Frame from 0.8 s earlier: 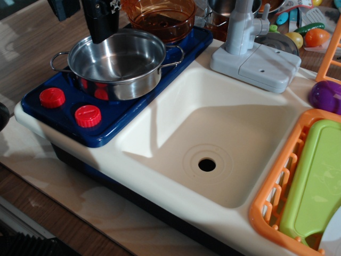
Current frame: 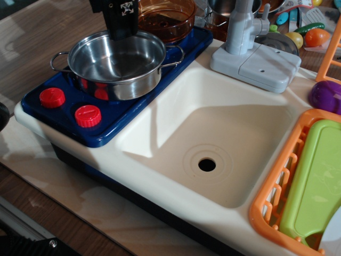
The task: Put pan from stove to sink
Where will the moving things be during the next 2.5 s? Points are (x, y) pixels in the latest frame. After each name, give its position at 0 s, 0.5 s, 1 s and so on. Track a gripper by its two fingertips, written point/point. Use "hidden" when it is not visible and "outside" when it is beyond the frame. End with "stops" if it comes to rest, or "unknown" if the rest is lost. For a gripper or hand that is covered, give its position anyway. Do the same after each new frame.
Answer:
steel two-handled pan: (117, 64) (117, 64) (117, 64) (122, 68) (154, 79) (184, 91)
black robot gripper: (124, 37)/(107, 15) (129, 43)/(115, 22) (134, 50)/(124, 29) (131, 51)/(128, 42) (150, 55)/(145, 49) (176, 62)/(172, 57)

